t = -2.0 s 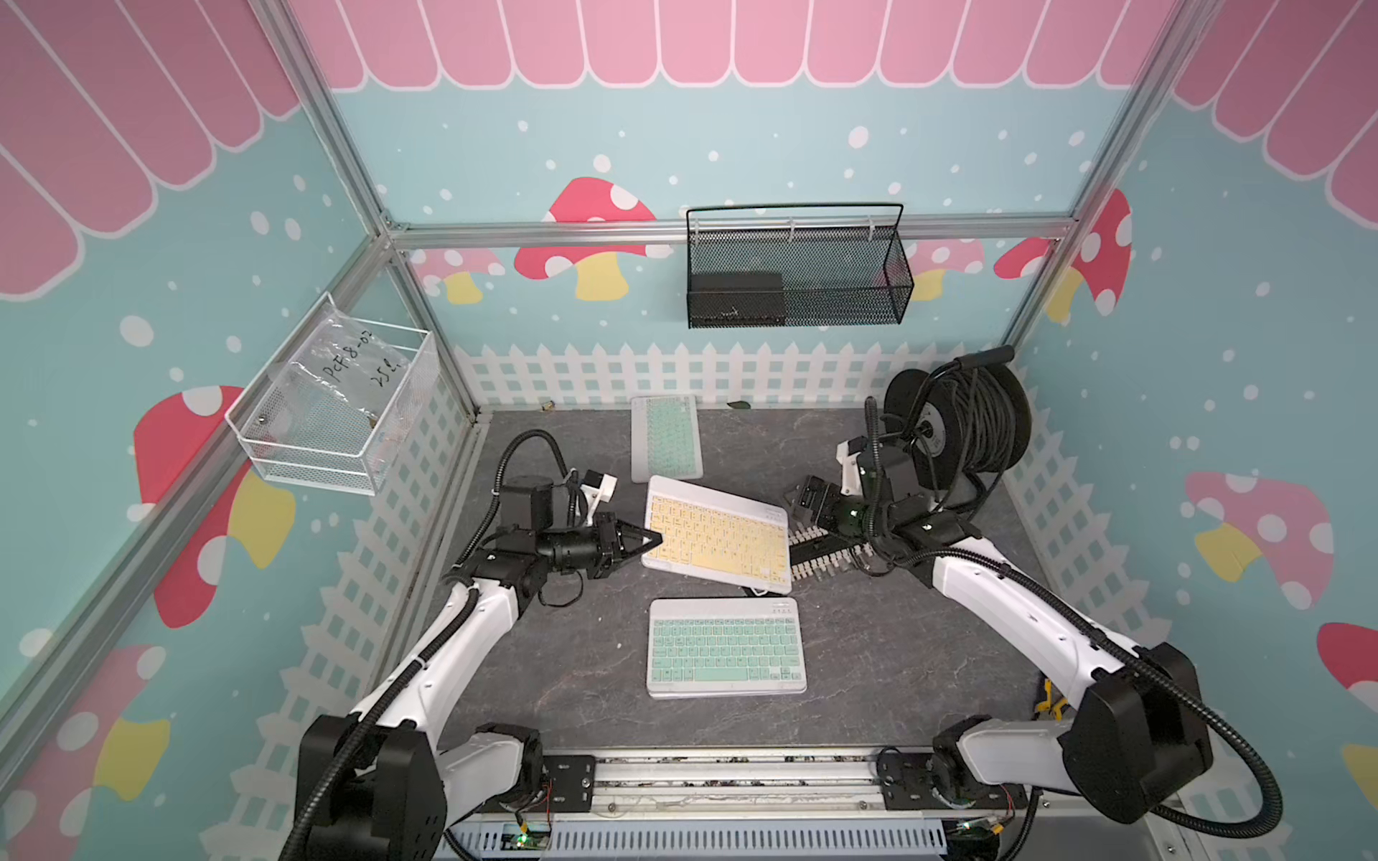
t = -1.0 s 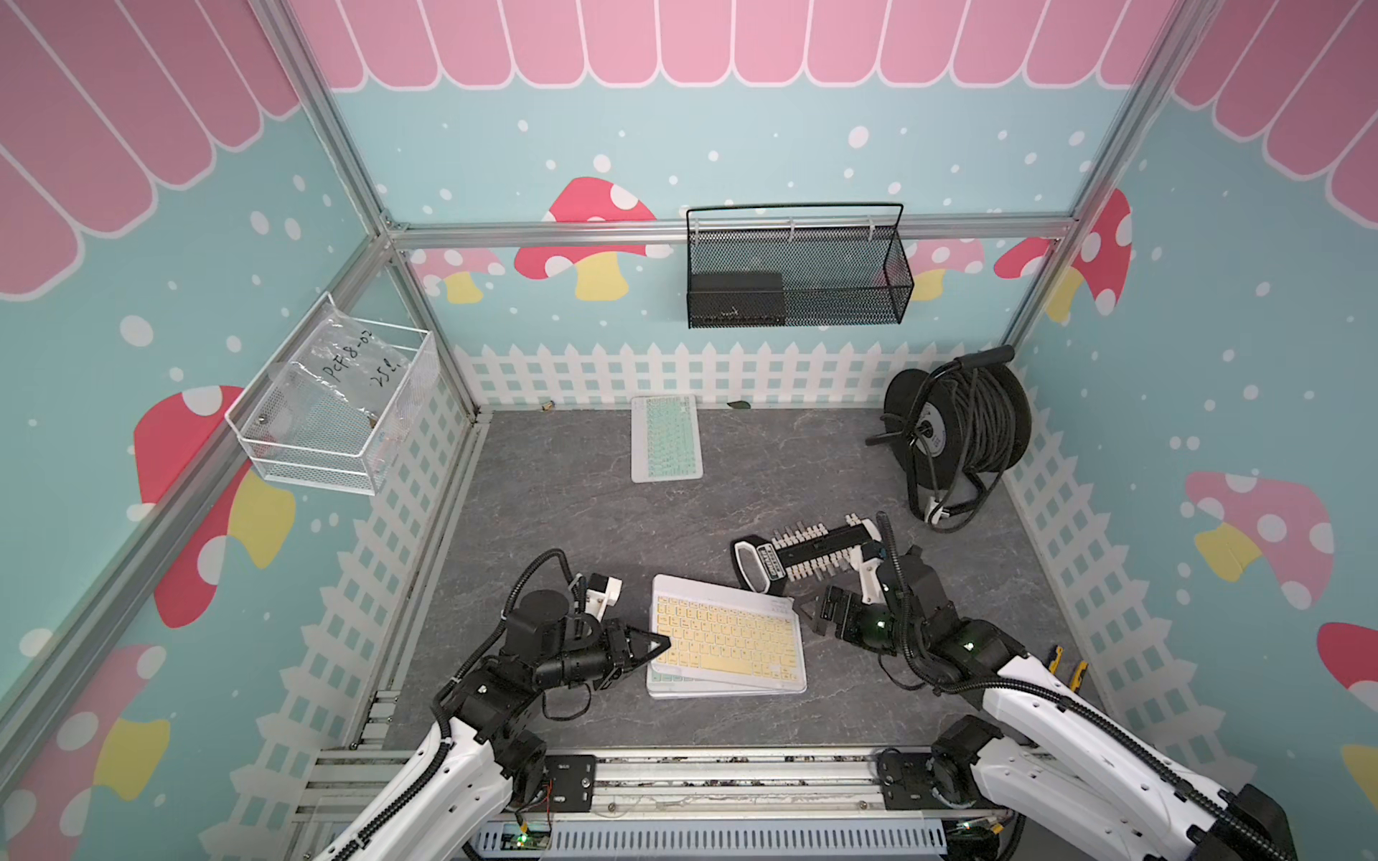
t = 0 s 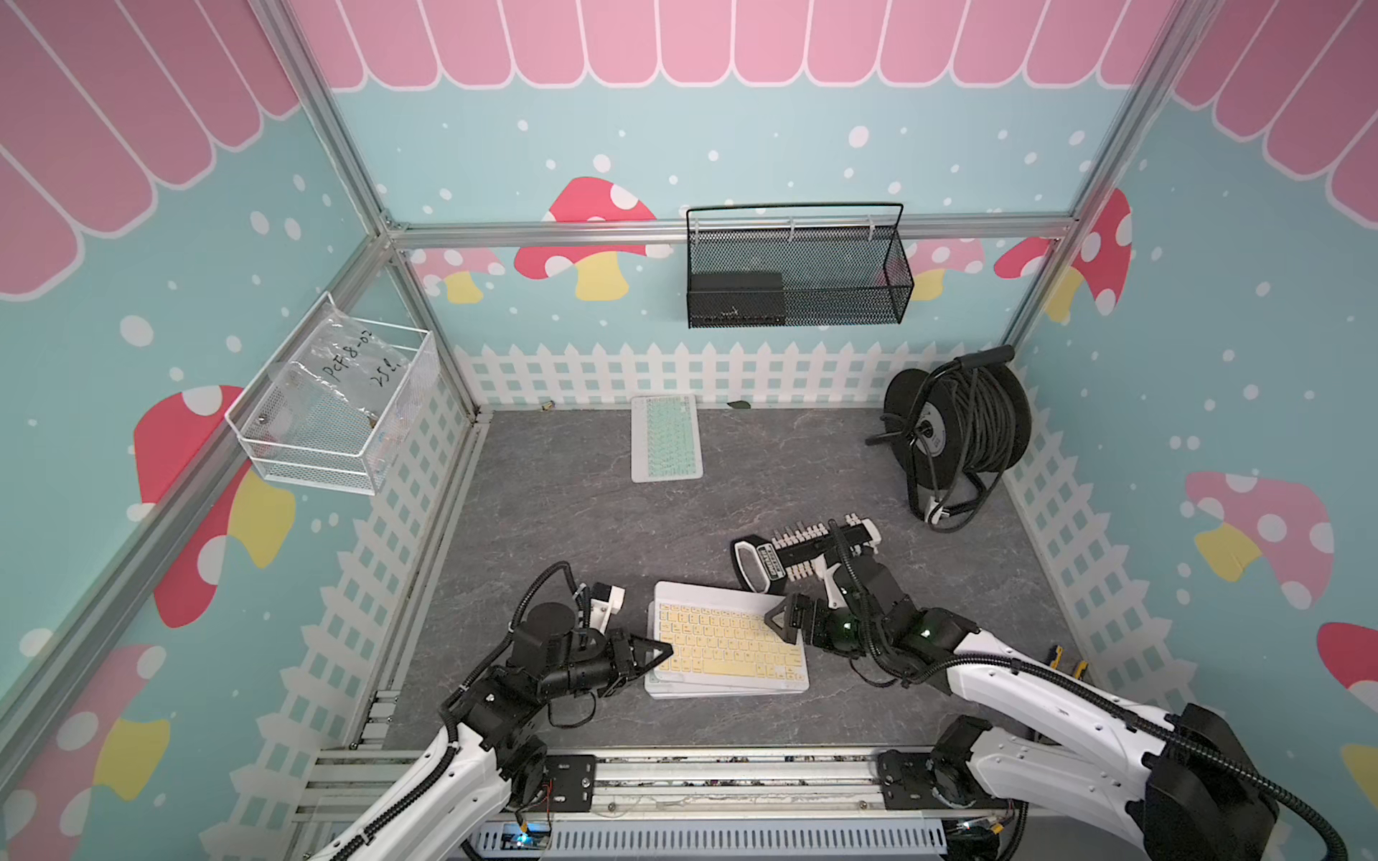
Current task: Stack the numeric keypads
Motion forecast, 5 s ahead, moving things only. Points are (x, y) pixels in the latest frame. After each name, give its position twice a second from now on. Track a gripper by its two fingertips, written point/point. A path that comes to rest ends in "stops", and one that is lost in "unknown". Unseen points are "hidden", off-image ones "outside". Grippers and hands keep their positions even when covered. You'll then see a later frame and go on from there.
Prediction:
robot's left gripper: (669, 653)/(670, 652) (653, 669)/(668, 657) (627, 659)/(654, 642) (622, 662)/(653, 644) (629, 663)/(663, 646) (638, 661)/(674, 644) (646, 658)/(682, 642) (648, 652)/(686, 637) (643, 653)/(682, 637) (647, 610)/(690, 599) (670, 572)/(712, 565)
robot's right gripper: (767, 618)/(809, 631) (762, 619)/(806, 632) (765, 619)/(810, 632) (765, 640)/(813, 652) (775, 650)/(825, 666) (765, 663)/(817, 675) (753, 658)/(807, 669) (750, 656)/(803, 667) (749, 652)/(802, 663) (752, 645)/(805, 656) (743, 680)/(799, 686)

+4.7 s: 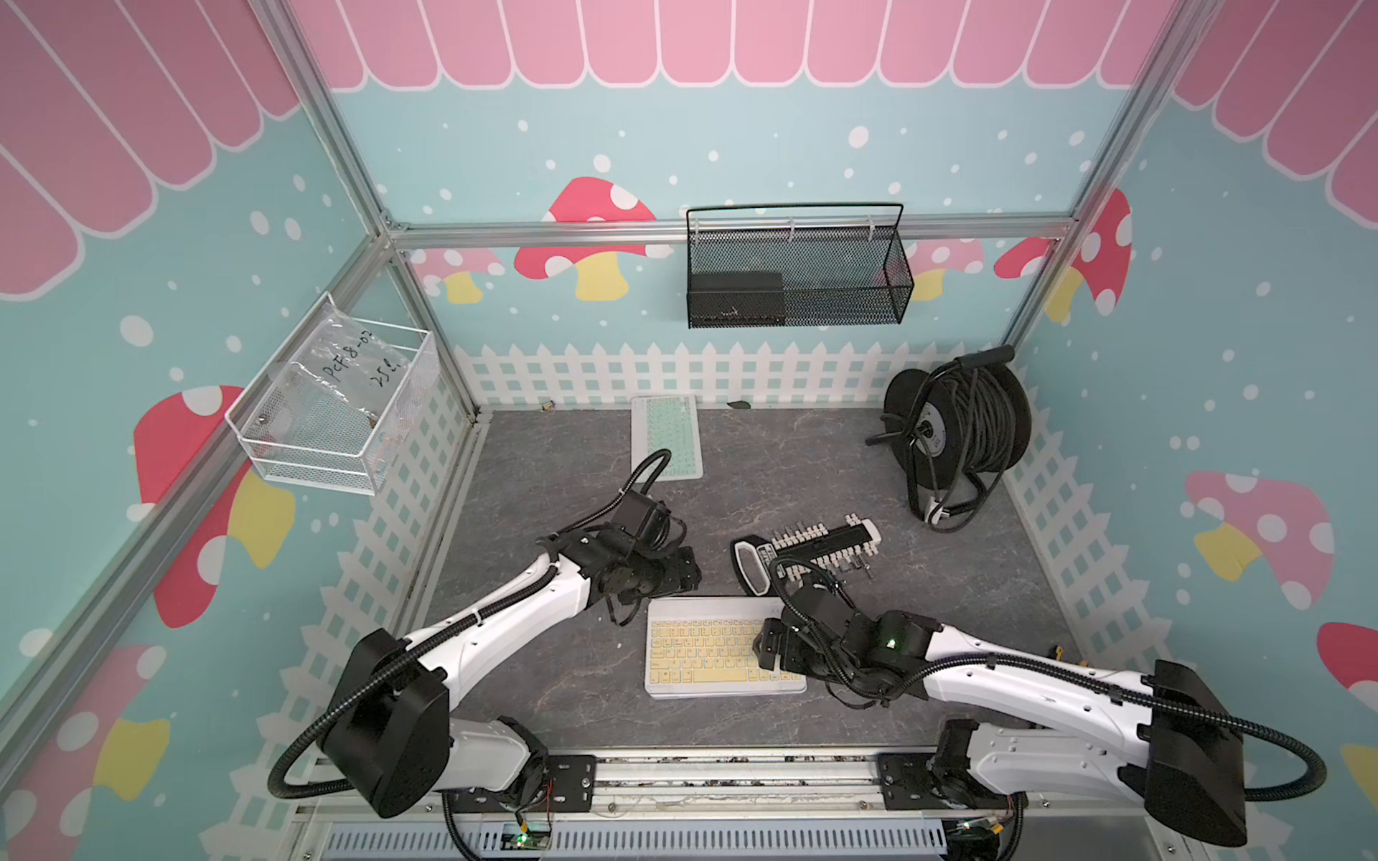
robot's left gripper: (656, 585)/(699, 576) (675, 574)/(717, 567) (686, 574)/(726, 565) (689, 576)/(729, 567) (692, 581)/(732, 572) (694, 583)/(734, 574) stops
robot's right gripper: (755, 645)/(808, 657) (736, 695)/(792, 701) (713, 695)/(768, 701) (701, 700)/(755, 704) (700, 699)/(754, 702) (693, 698)/(748, 699) (661, 696)/(715, 691) (636, 706)/(691, 695) (619, 710)/(673, 695) (628, 689)/(684, 674) (756, 632)/(810, 643)

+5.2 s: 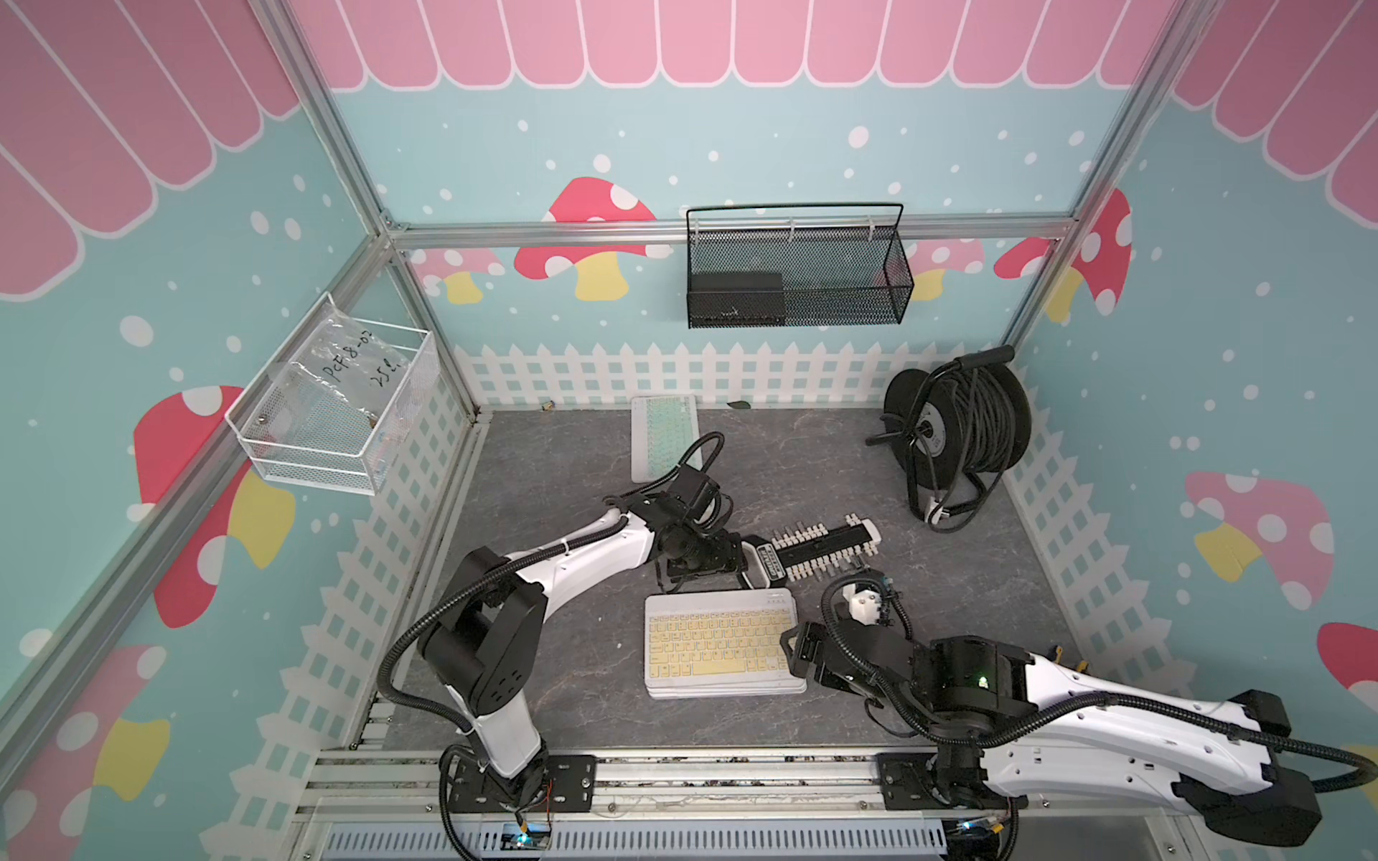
green-keyed keyboard: (665, 437) (665, 437) (665, 437) (665, 437) (665, 437) (665, 437) (665, 437) (665, 437) (665, 438) (664, 459) (664, 480)
robot's left gripper: (707, 573)/(747, 567) (722, 592)/(762, 589) (728, 588)/(769, 587) (688, 558)/(733, 551) (608, 627)/(655, 610) (595, 570)/(642, 541) (606, 473)/(643, 446) (614, 462)/(646, 435) (622, 454)/(652, 429) (631, 456)/(665, 433) (618, 479)/(653, 456)
robot's right gripper: (783, 638)/(838, 653) (791, 636)/(846, 652) (797, 640)/(852, 656) (801, 636)/(857, 652) (757, 636)/(810, 641) (746, 558)/(801, 558) (686, 462)/(731, 462) (665, 451)/(703, 454) (669, 449)/(705, 456) (661, 457)/(698, 460) (638, 517)/(676, 508)

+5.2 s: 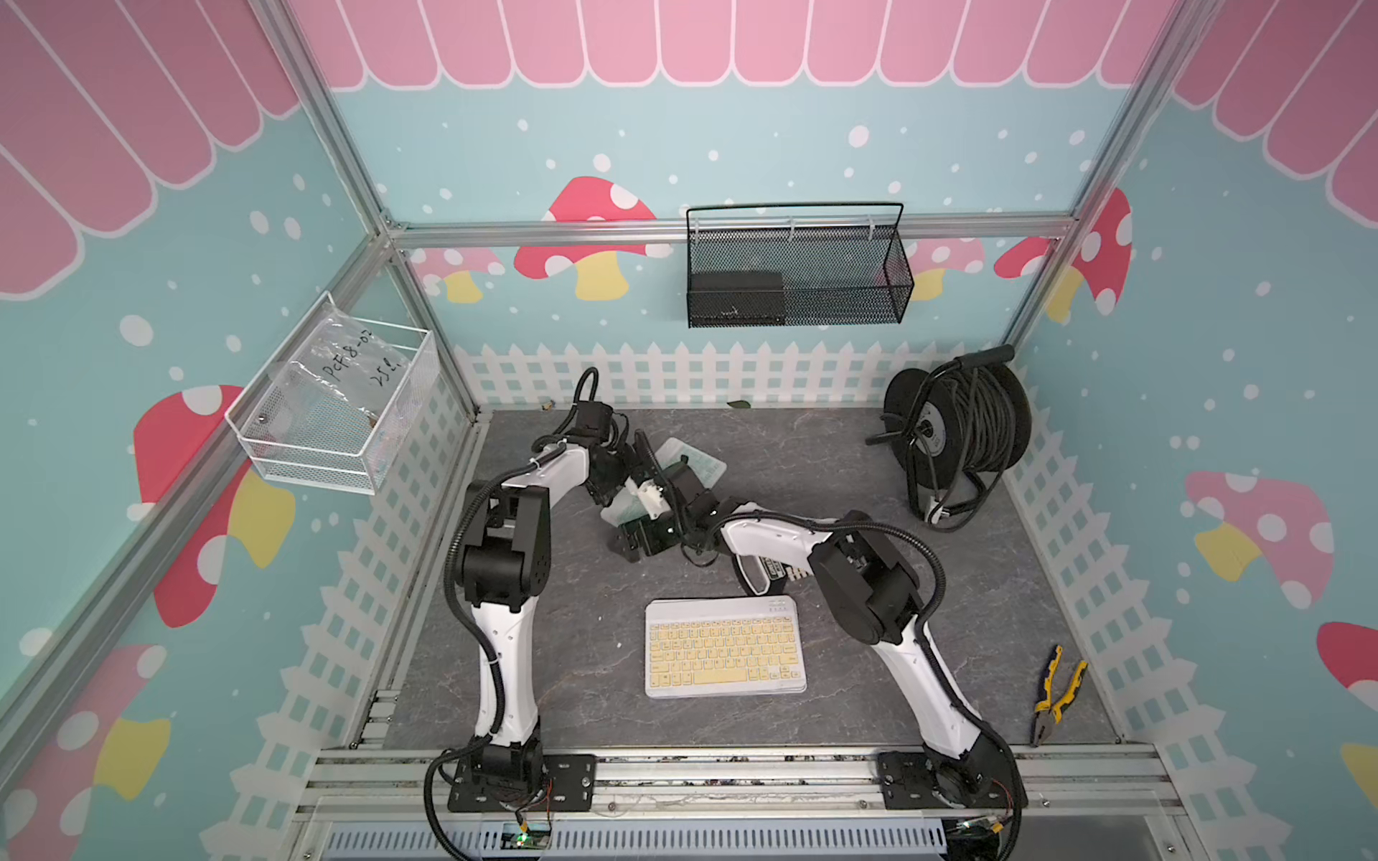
green-keyed keyboard: (663, 486) (680, 504) (684, 510) (690, 512) (694, 515) (695, 521) (695, 521) (702, 507) (713, 483) (717, 468) (716, 461)
robot's left gripper: (619, 490)/(654, 467) (599, 500)/(632, 472) (614, 545)/(650, 515) (629, 550)/(662, 517) (631, 514)/(664, 484) (627, 523)/(664, 495) (633, 535)/(671, 509) (641, 528)/(677, 500) (659, 476)/(685, 443) (678, 429)/(683, 394) (703, 446)/(695, 409)
robot's right gripper: (609, 546)/(646, 530) (620, 517)/(661, 490) (694, 446)/(734, 436) (701, 466)/(738, 462) (713, 501)/(752, 497) (704, 480)/(747, 479) (709, 497)/(751, 495) (709, 493)/(751, 493) (724, 480)/(764, 485) (732, 480)/(769, 491) (711, 493)/(744, 503)

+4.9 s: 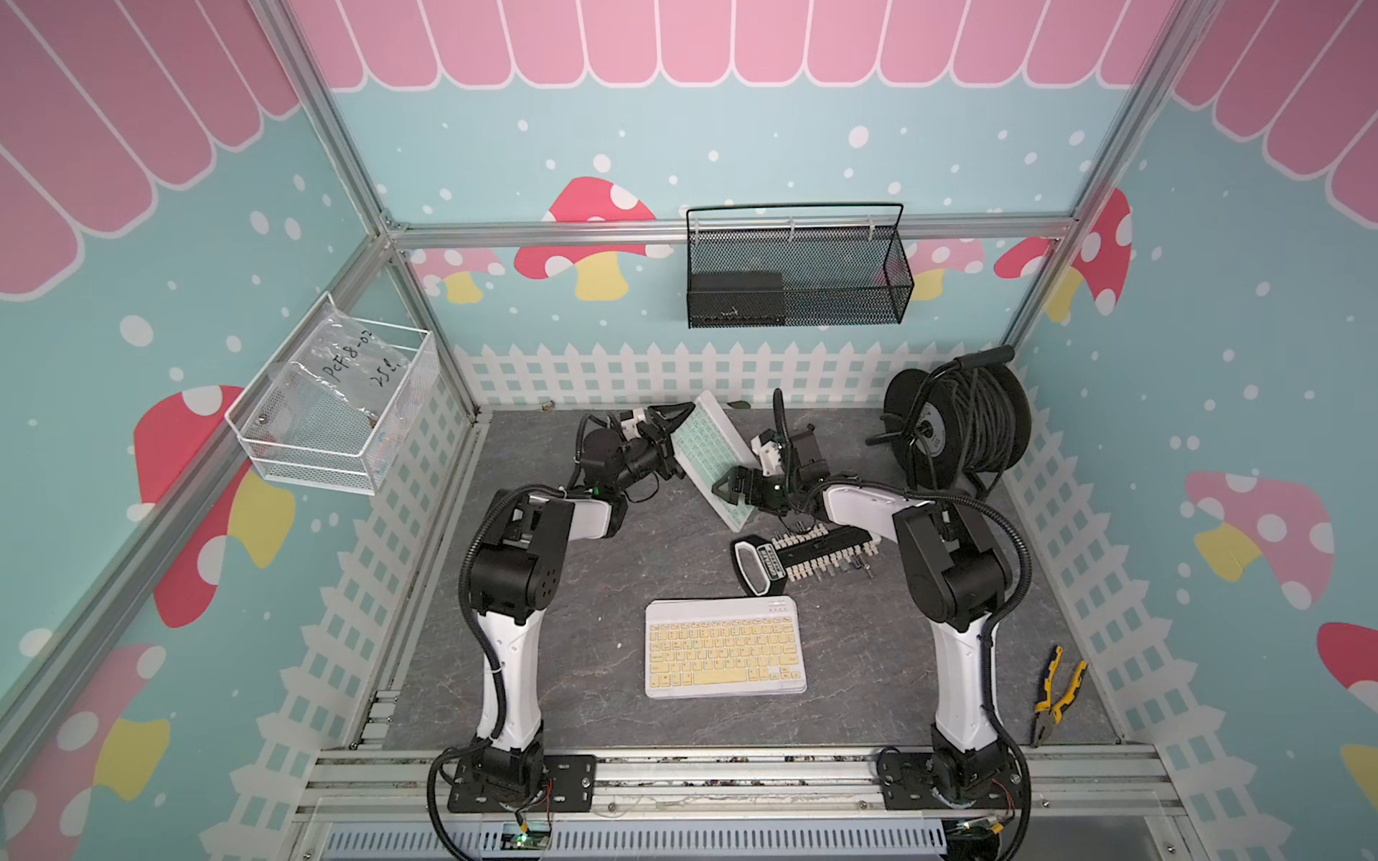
green-keyed keyboard: (717, 461) (713, 461) (709, 464) (707, 465) (700, 462) (690, 465) (701, 503) (710, 570) (726, 611) (730, 611) (721, 622)
robot's left gripper: (702, 442)/(695, 406) (700, 459)/(704, 421) (678, 450)/(703, 427) (673, 452)/(682, 447) (669, 450)/(671, 449) (653, 452)/(654, 451) (657, 491)/(658, 489) (668, 579)/(670, 578) (683, 624)/(684, 623) (688, 628)/(689, 627) (684, 641)/(685, 640)
robot's right gripper: (713, 489)/(747, 500) (710, 505)/(744, 515) (710, 505)/(743, 515) (710, 505)/(743, 515) (715, 495)/(749, 507) (736, 433)/(767, 451) (772, 478)/(804, 496) (798, 550)/(832, 566) (791, 602)/(827, 619) (780, 616)/(819, 632) (767, 621)/(807, 635)

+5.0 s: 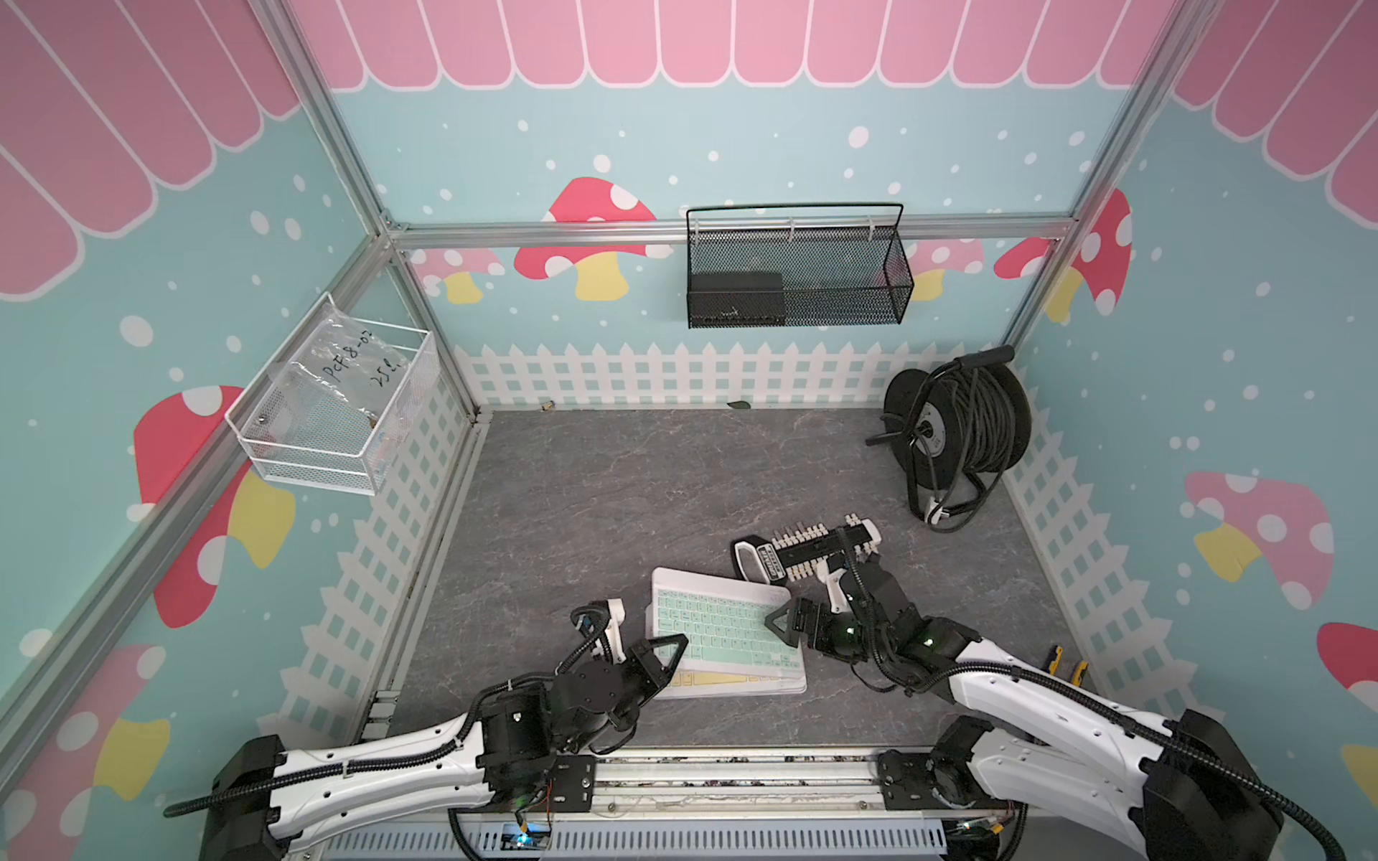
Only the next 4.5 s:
robot's left gripper: (684, 641)/(685, 640) (689, 648)/(690, 647) (684, 650)/(685, 649) (683, 654)/(684, 653) (680, 653)/(681, 652) (667, 670)/(680, 657) (655, 678)/(681, 654) (640, 688)/(673, 660) (619, 676)/(660, 647) (628, 643)/(675, 615)

